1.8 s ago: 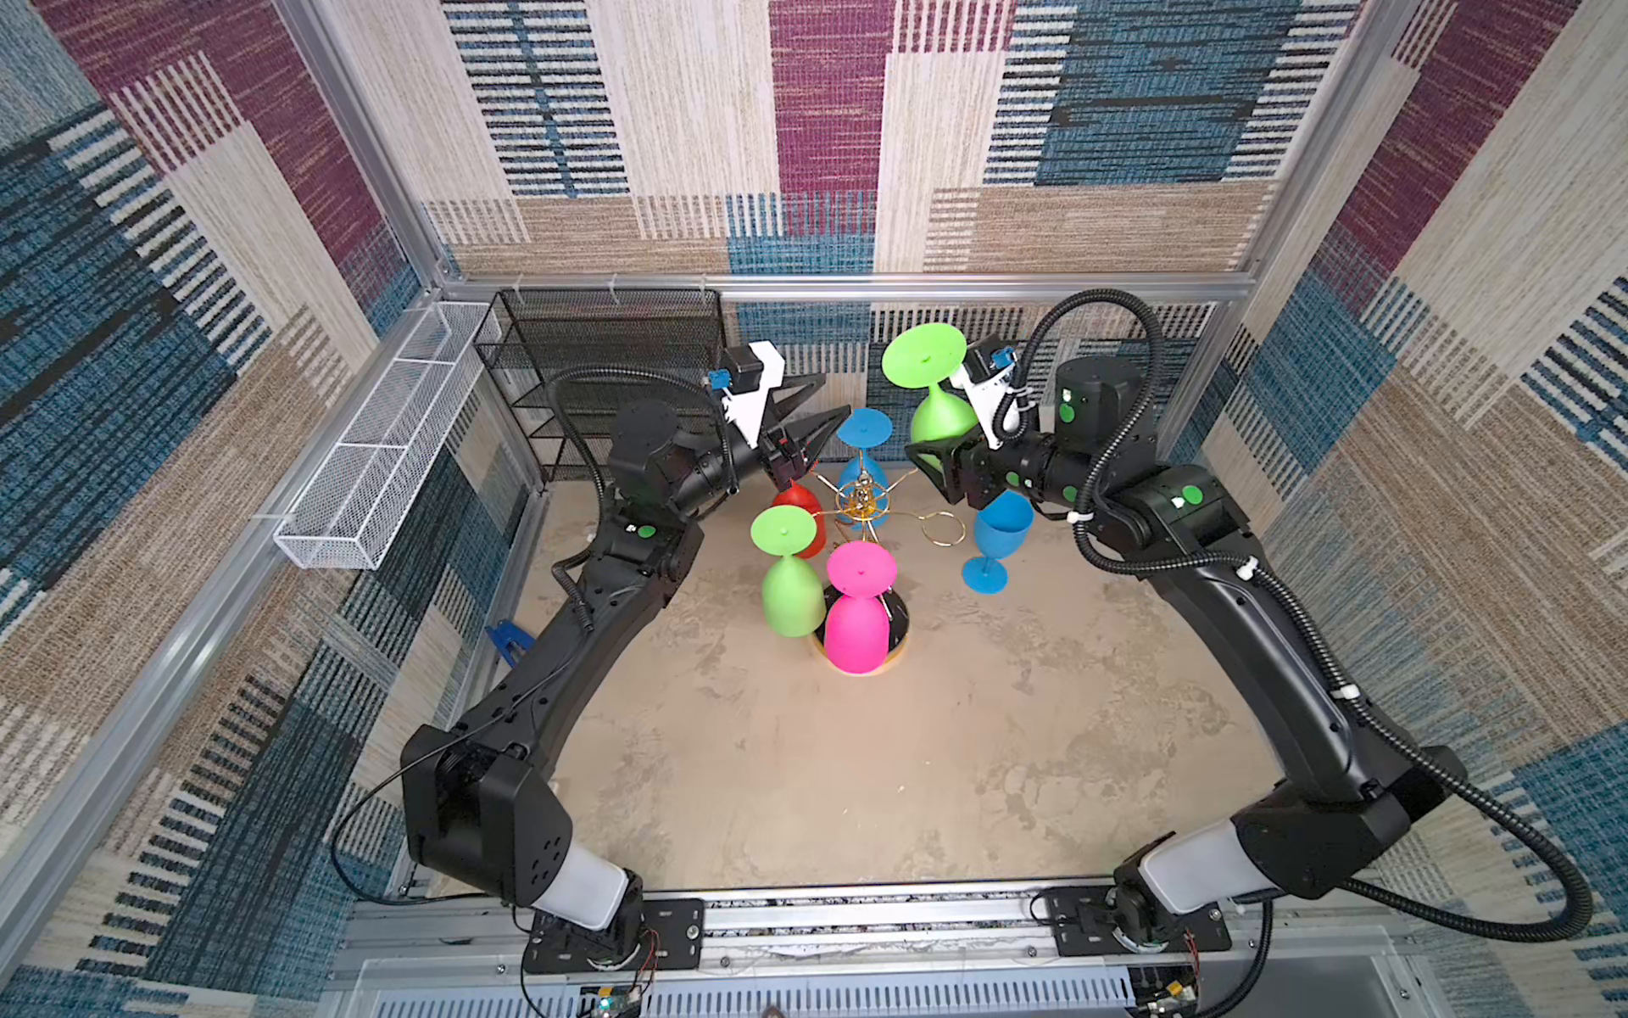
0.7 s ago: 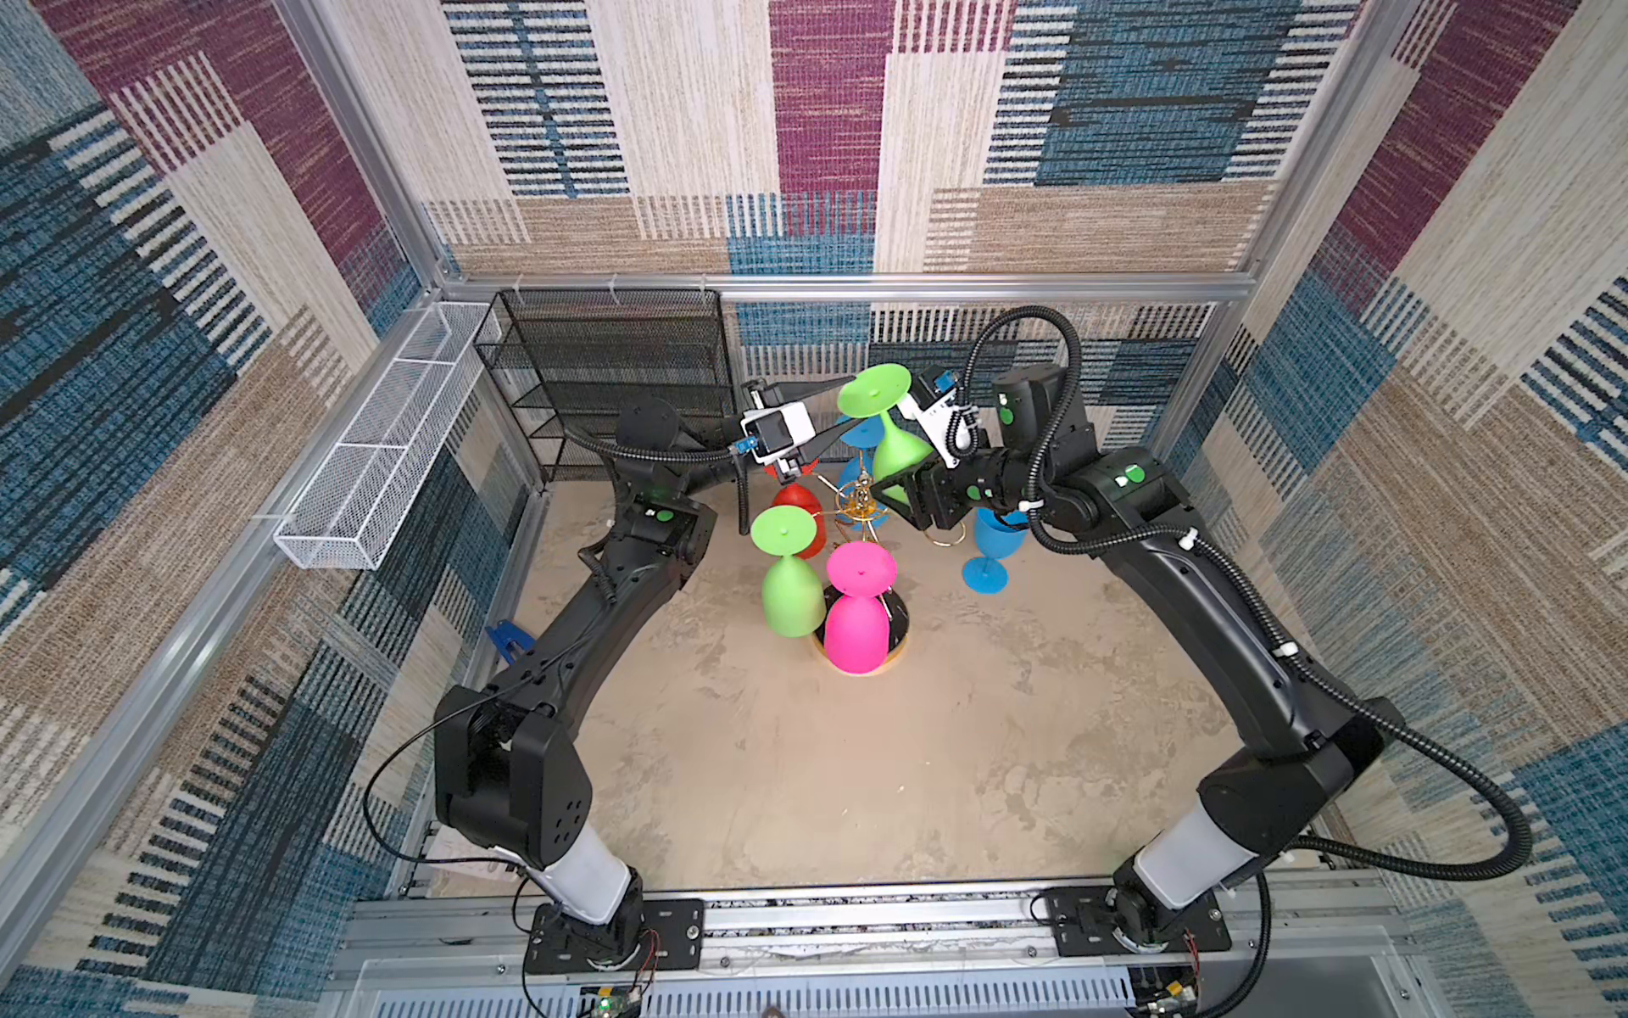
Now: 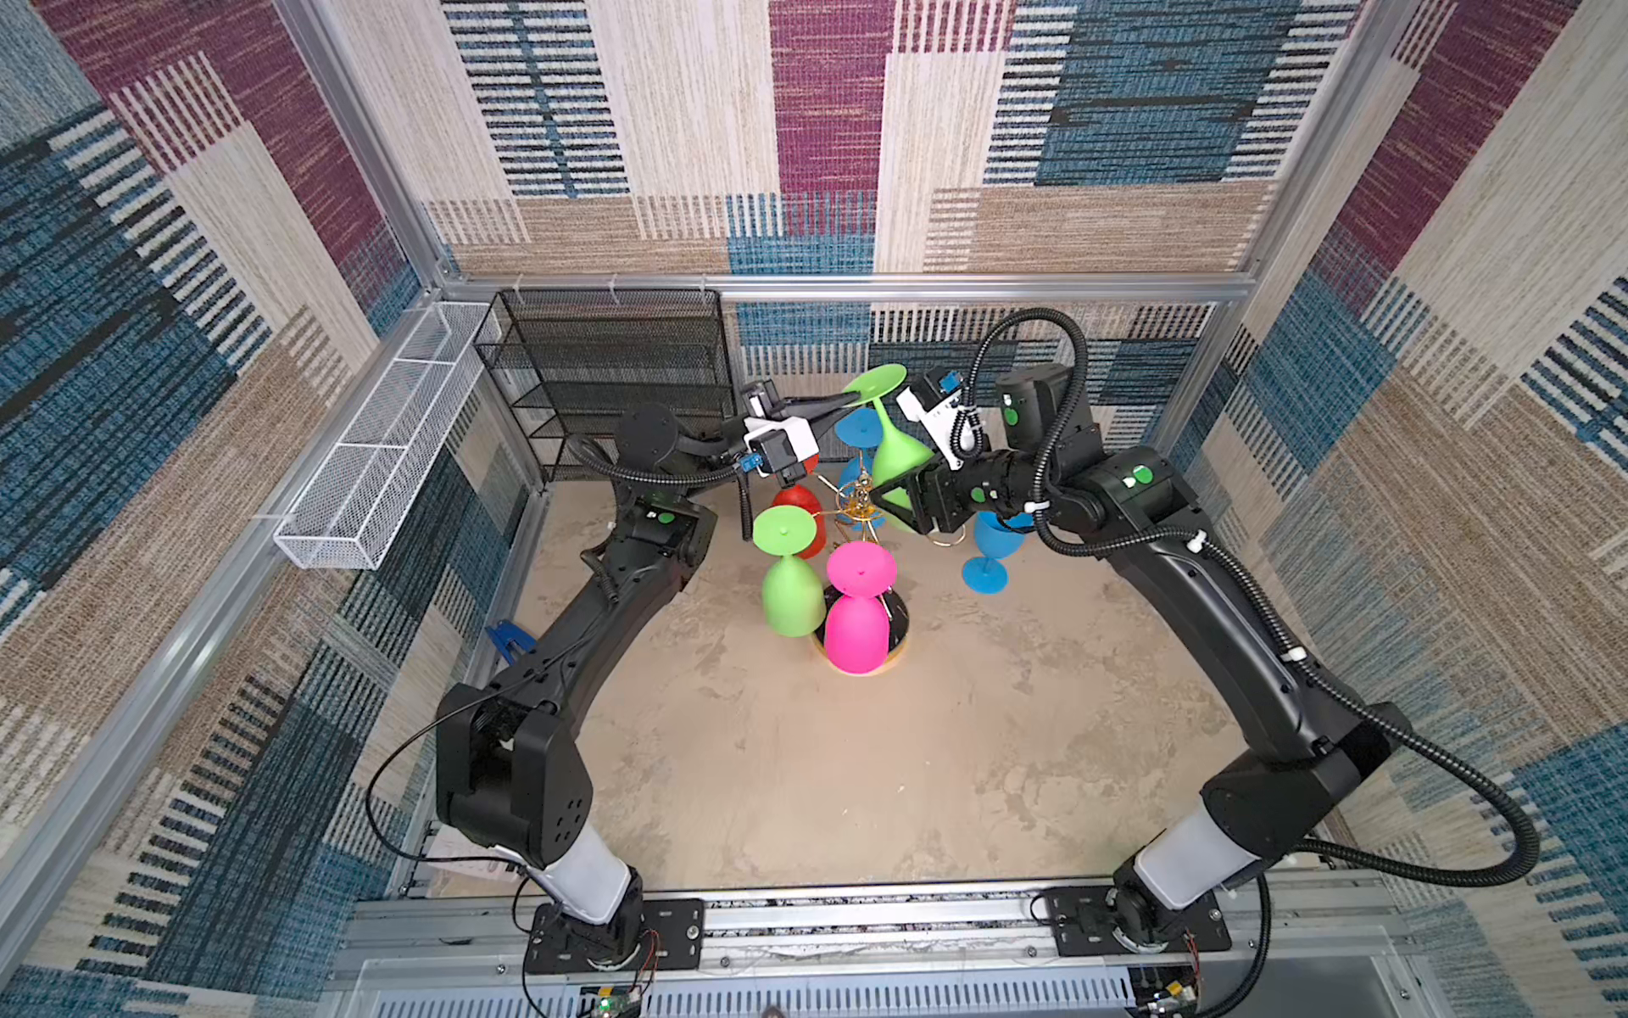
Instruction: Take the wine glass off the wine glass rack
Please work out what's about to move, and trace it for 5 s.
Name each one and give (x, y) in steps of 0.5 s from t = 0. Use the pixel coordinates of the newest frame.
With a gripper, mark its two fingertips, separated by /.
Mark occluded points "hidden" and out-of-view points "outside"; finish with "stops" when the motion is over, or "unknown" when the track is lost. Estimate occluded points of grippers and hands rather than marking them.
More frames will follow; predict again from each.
green wine glass: (895, 440) (903, 435) (900, 432) (897, 429) (895, 431) (920, 407) (984, 412) (1047, 465) (1094, 509) (1081, 523) (1068, 536)
robot's left gripper: (858, 396)/(859, 399) (844, 383)/(846, 386) (807, 379)/(809, 381) (806, 391)/(807, 393) (808, 396)/(809, 397) (801, 396)/(815, 407) (731, 395)/(771, 412) (652, 449)/(695, 454) (632, 474)/(681, 476) stops
robot's right gripper: (872, 497)/(906, 471) (877, 482)/(927, 445) (994, 443)/(1039, 418) (982, 445)/(1010, 434) (931, 446)/(946, 440) (936, 430)/(938, 429) (1064, 375)/(1067, 375) (1142, 454)/(1146, 454) (1129, 519)/(1132, 519) (1105, 545)/(1108, 545) (1098, 550)/(1100, 550)

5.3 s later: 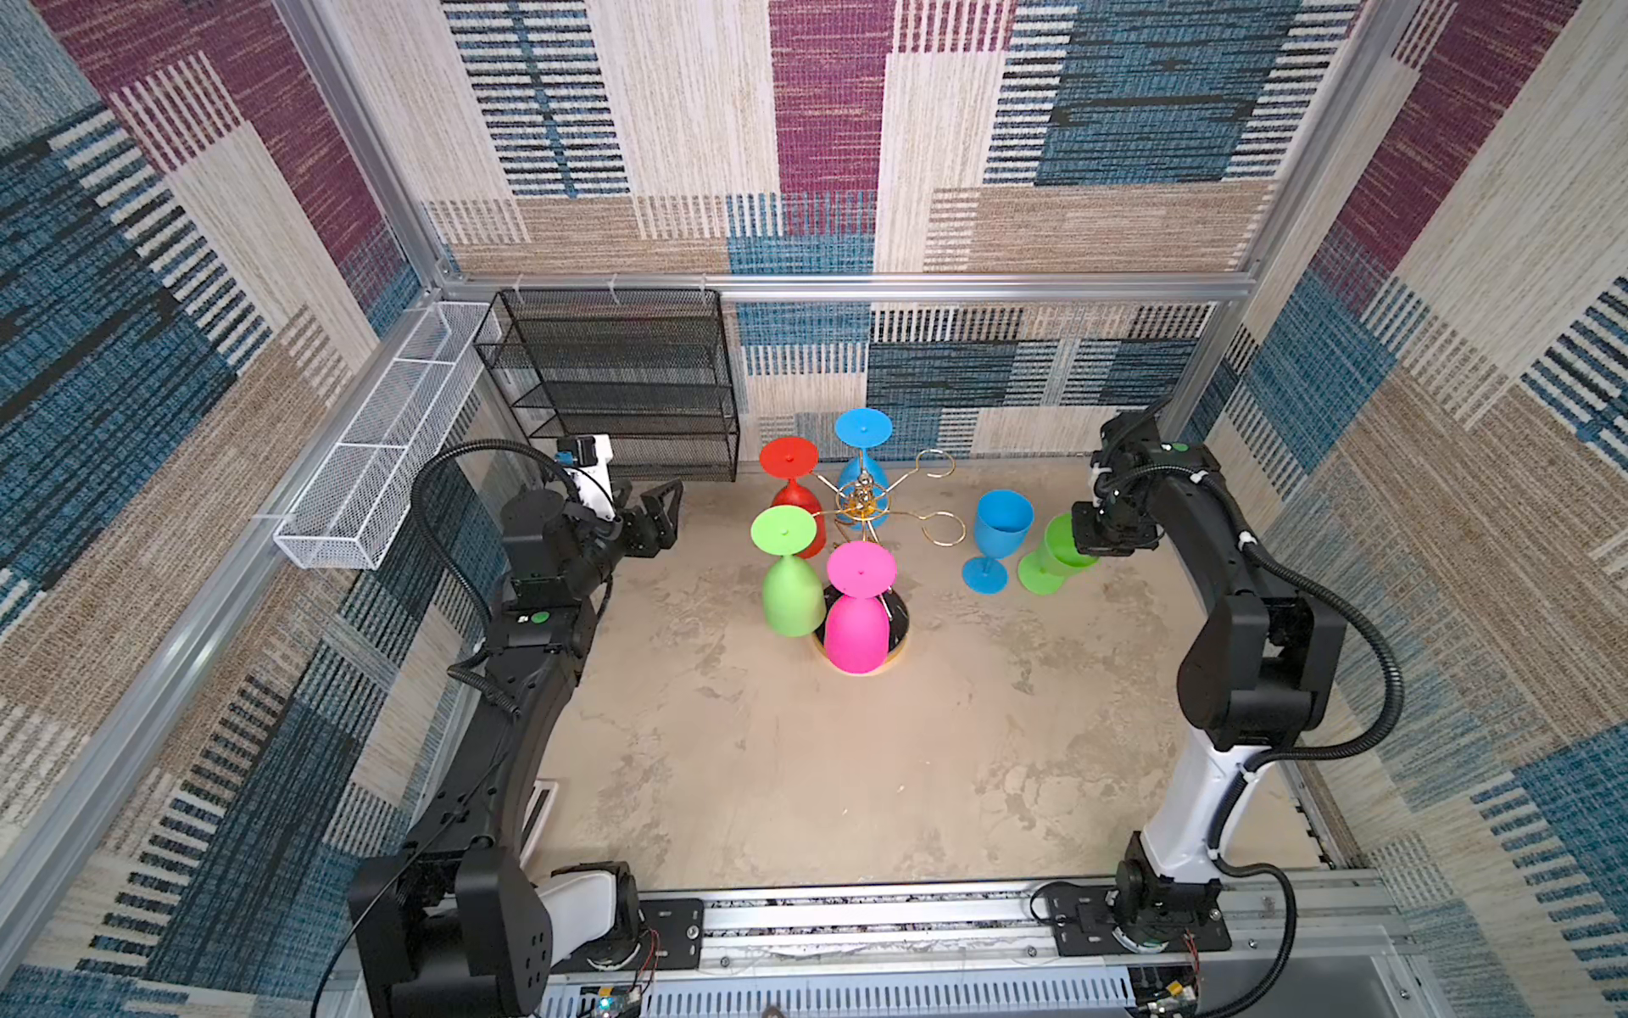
robot's right gripper: (1092, 551)/(1100, 551) (1083, 529)/(1113, 530) (1084, 482)/(1121, 487) (1056, 512)/(1078, 519) (961, 572)/(975, 576) (905, 573)/(918, 579) (886, 564)/(895, 569) (881, 563)/(887, 567) (883, 559)/(884, 560) (889, 555)/(889, 556) (893, 543)/(894, 544)

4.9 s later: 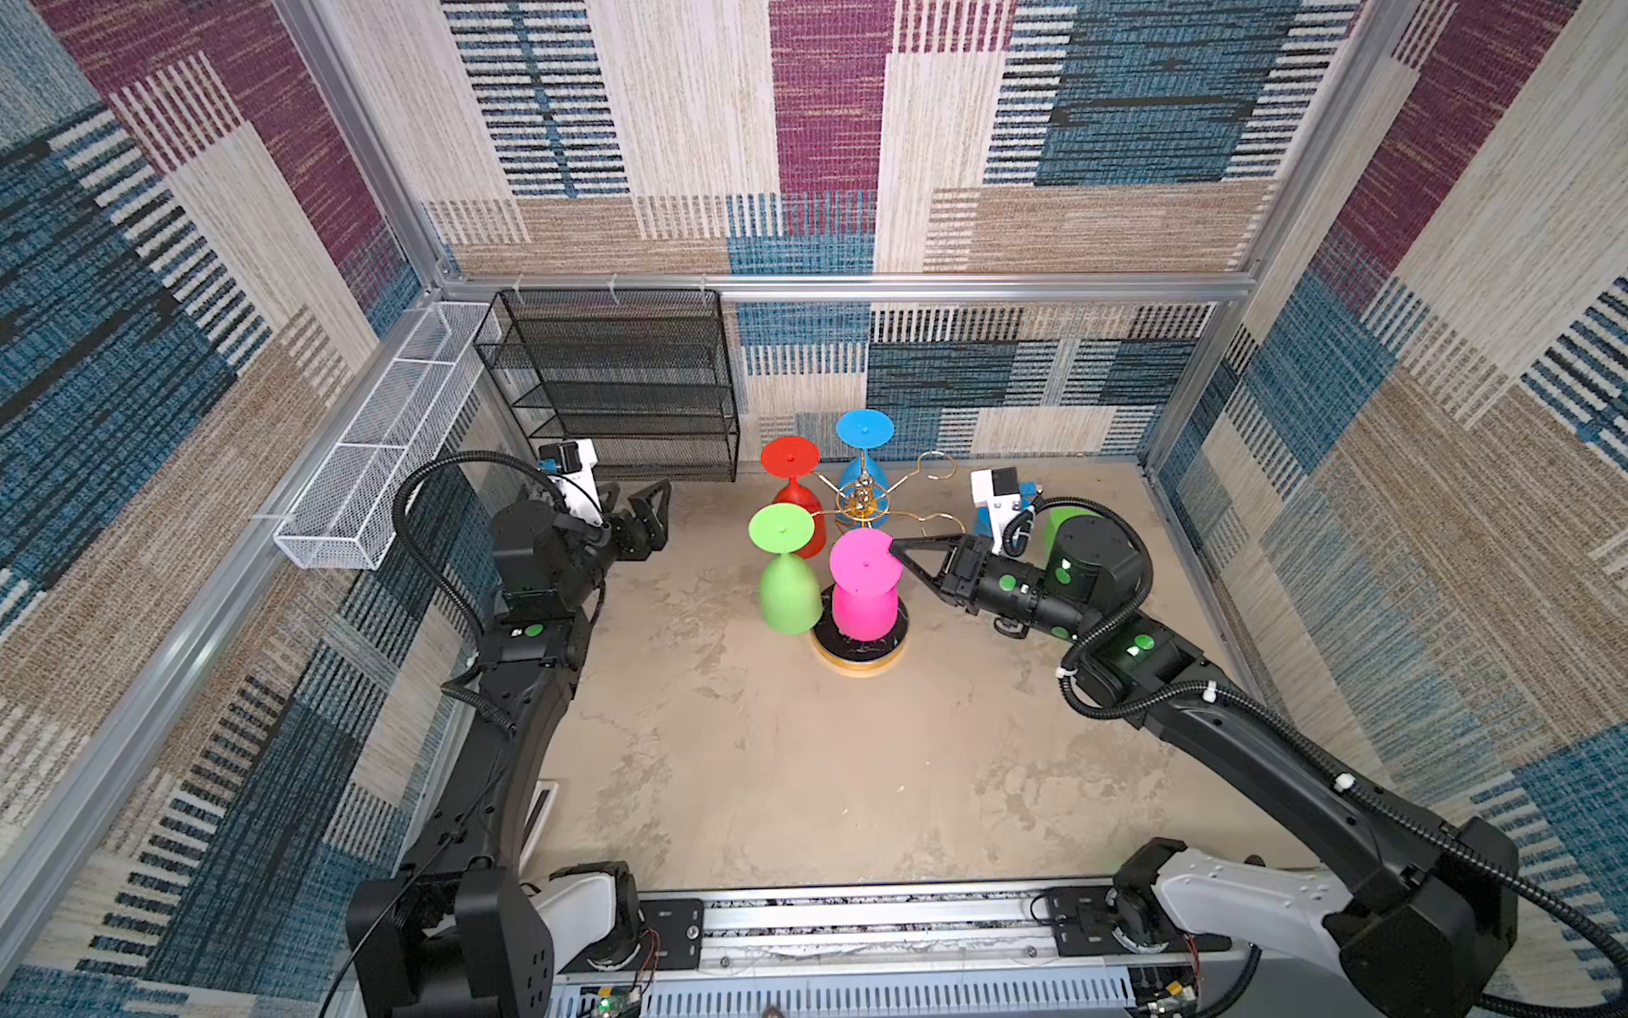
robot's right gripper: (893, 545)/(893, 546) (890, 531)/(891, 532) (883, 525)/(883, 526) (878, 520)/(879, 521) (885, 516)/(886, 517) (882, 517)/(883, 518) (875, 518)/(876, 519) (865, 520)/(867, 521) (855, 536)/(856, 537) (854, 552)/(855, 553) (862, 569)/(863, 569)

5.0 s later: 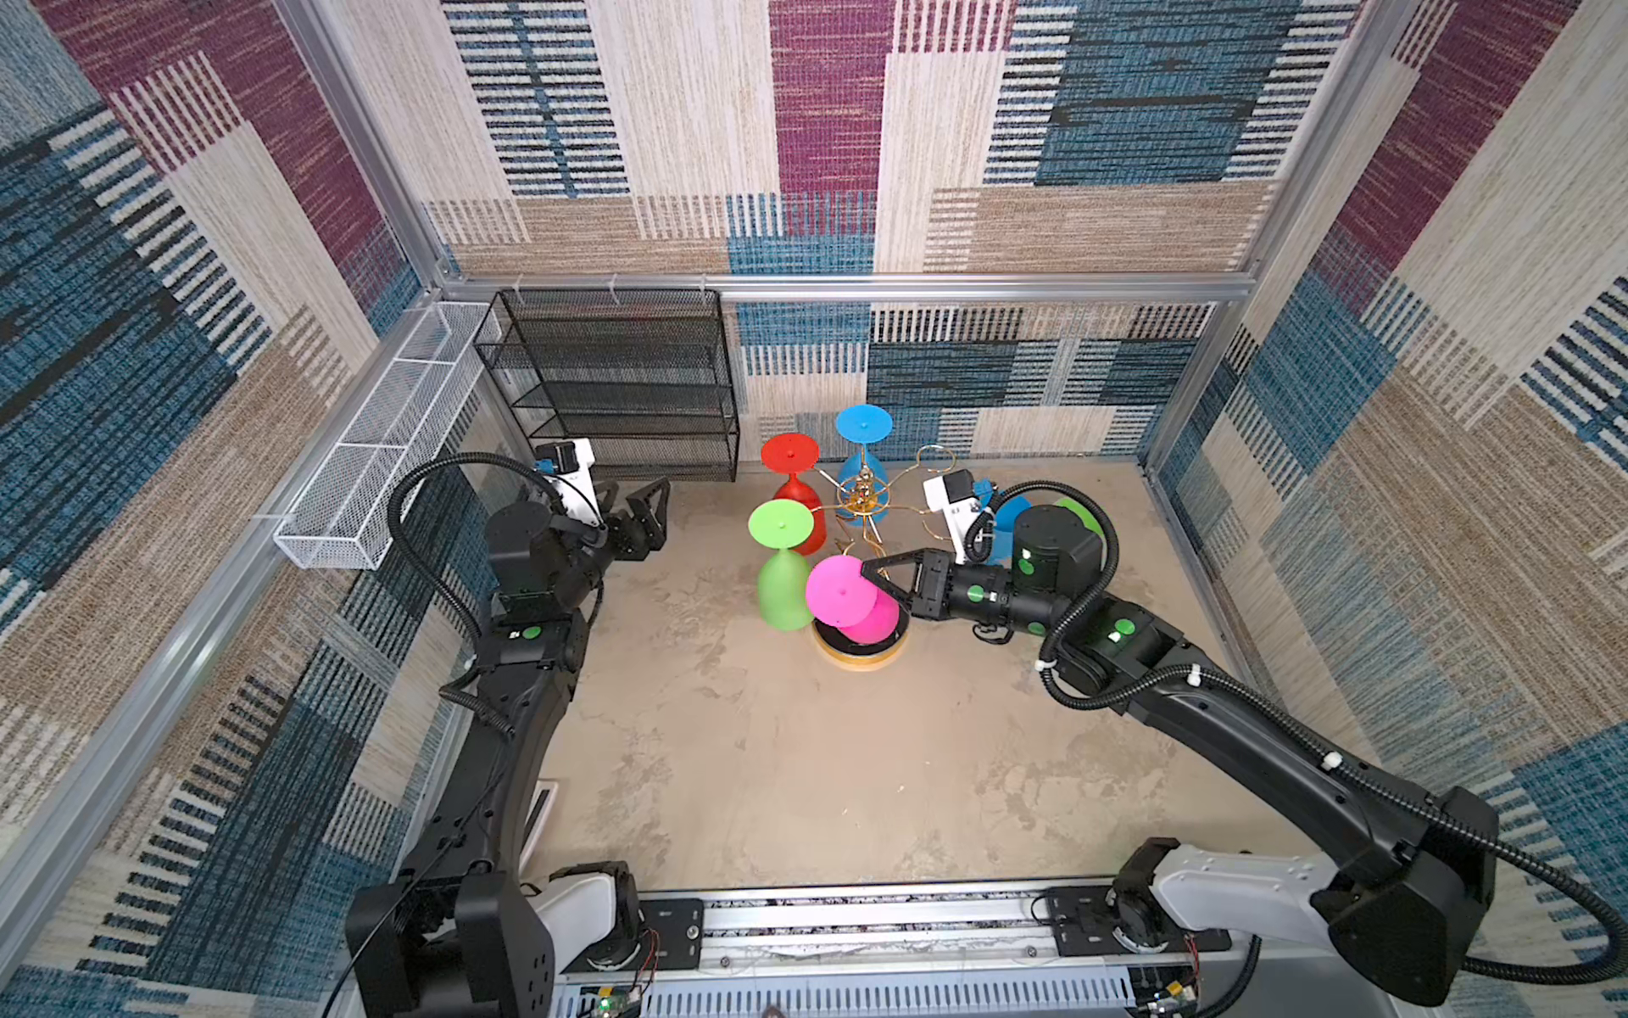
pink wine glass: (852, 601) (880, 606) (933, 576) (1000, 506) (953, 467) (909, 435) (879, 435) (871, 431) (867, 425) stops
robot's left gripper: (617, 484)/(665, 483) (616, 484)/(665, 483) (613, 484)/(662, 482) (615, 453)/(658, 453) (724, 418)/(740, 432) (811, 421)/(815, 437) (852, 433)/(854, 447) (860, 434)/(861, 435) (854, 412)/(854, 412) stops
robot's right gripper: (862, 569)/(863, 569) (884, 584)/(885, 584) (948, 559)/(950, 559) (1013, 482)/(1015, 482) (997, 422)/(999, 422) (927, 416)/(928, 416) (893, 423)/(894, 422) (884, 417)/(886, 415) (916, 465)/(977, 417) (872, 466)/(933, 406) (840, 449)/(898, 387)

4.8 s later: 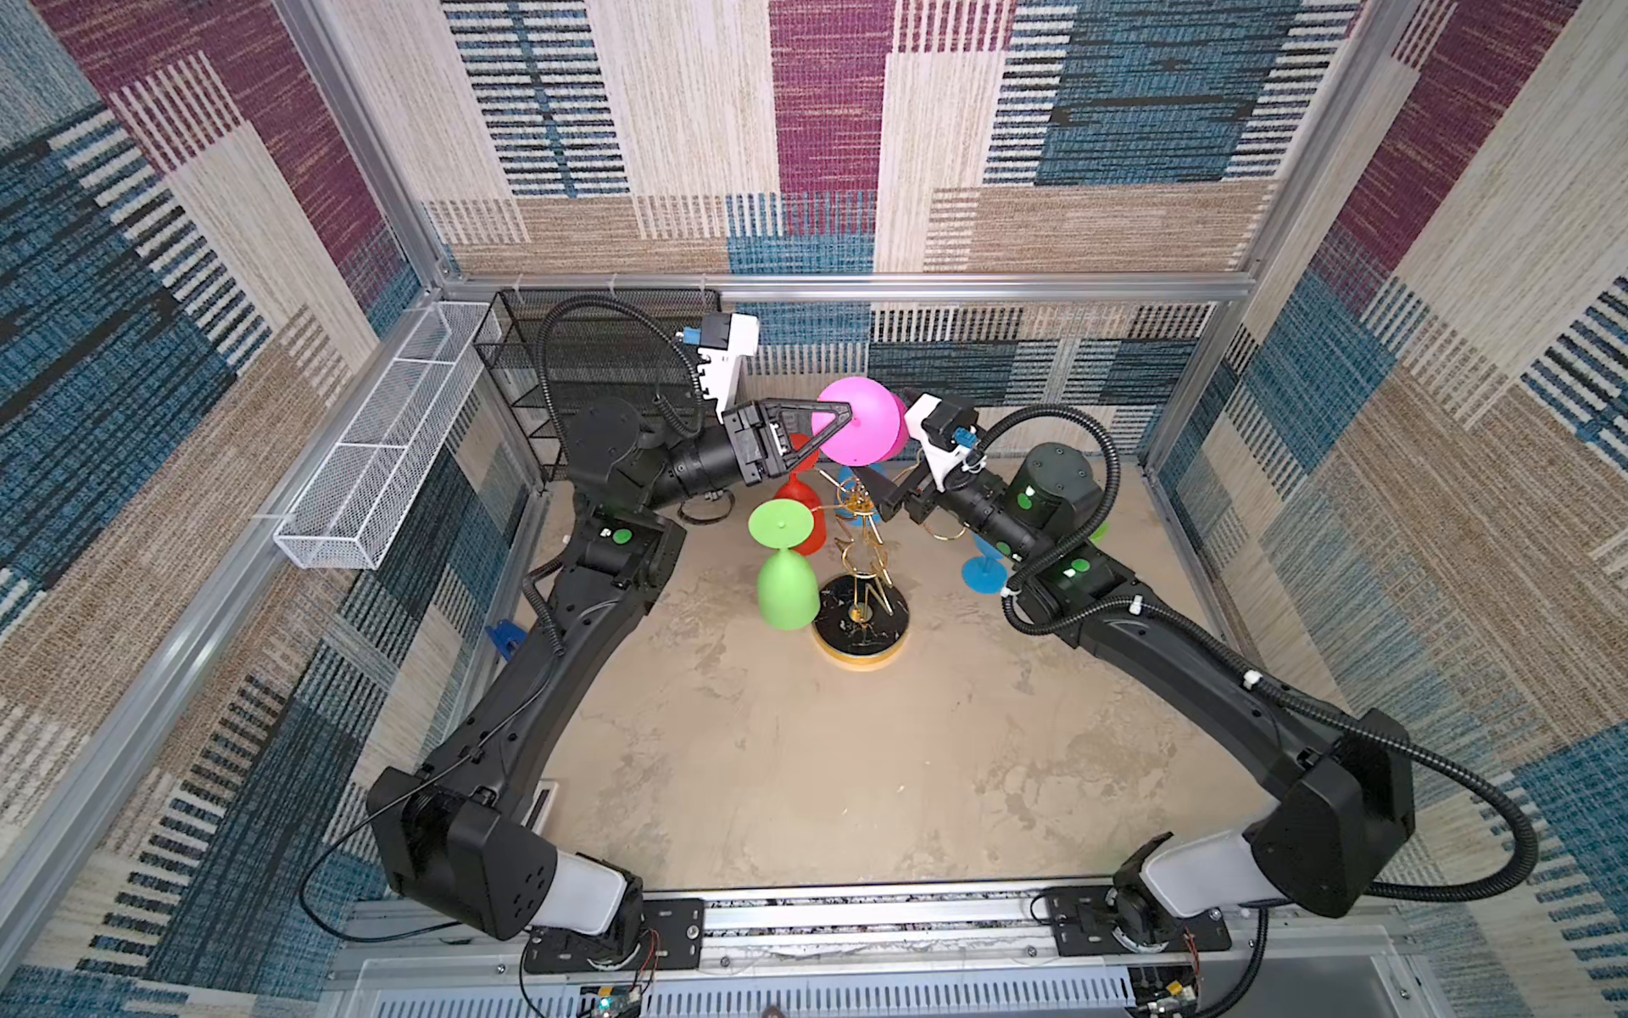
pink wine glass: (862, 422) (860, 422) (868, 417) (885, 404) (912, 390) (904, 428) (886, 451) (881, 461) (886, 464) (883, 451) (879, 440)
robot's left gripper: (849, 411)/(849, 411) (846, 407)/(846, 407) (845, 405)/(845, 404) (840, 402)/(839, 401) (788, 407)/(817, 433) (805, 383)/(830, 421) (824, 390)/(841, 424) (838, 410)/(845, 427) (838, 410)/(839, 412) (810, 388)/(811, 390) (790, 392)/(792, 393)
robot's right gripper: (848, 455)/(907, 393) (833, 444)/(890, 382) (837, 444)/(882, 392) (849, 445)/(886, 403) (883, 442)/(923, 404) (886, 488)/(923, 456) (869, 510)/(903, 479) (862, 520)/(894, 491) (862, 526)/(903, 489) (932, 482)/(980, 449) (965, 466)/(1001, 450)

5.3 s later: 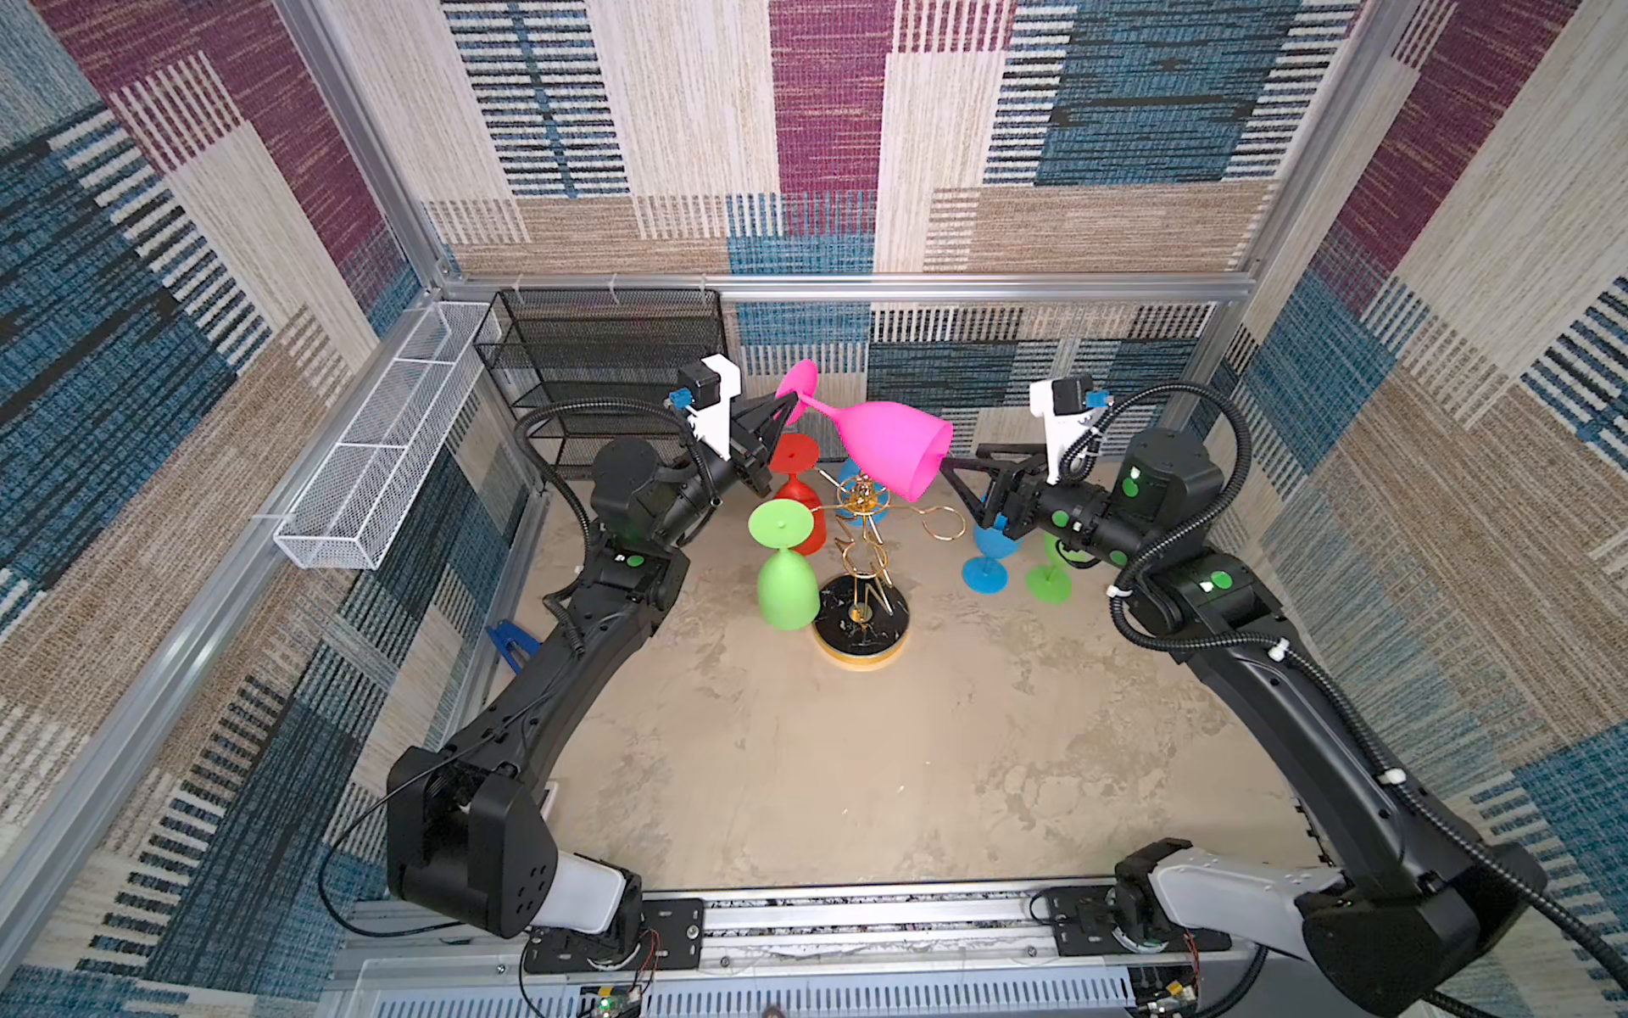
pink wine glass: (880, 438) (888, 433) (911, 402) (1077, 388) (1151, 465) (1143, 529) (1129, 558) stops
robot's left gripper: (793, 394)/(795, 395) (799, 402)/(800, 403) (790, 402)/(811, 416) (685, 419)/(727, 432) (639, 473)/(693, 480) (629, 480)/(686, 487) (630, 483)/(686, 490) (635, 485)/(690, 492) (628, 485)/(684, 491) (624, 473)/(671, 471) (707, 522)/(723, 516)
robot's right gripper: (944, 463)/(978, 451) (924, 438)/(931, 435) (951, 409)/(953, 408) (1135, 387)/(1139, 388) (1201, 468)/(1204, 468) (1180, 529)/(1183, 529) (1165, 559)/(1168, 560) (1162, 566)/(1169, 567) (1154, 533)/(1194, 541) (1136, 476)/(1203, 493) (1066, 464)/(1122, 461)

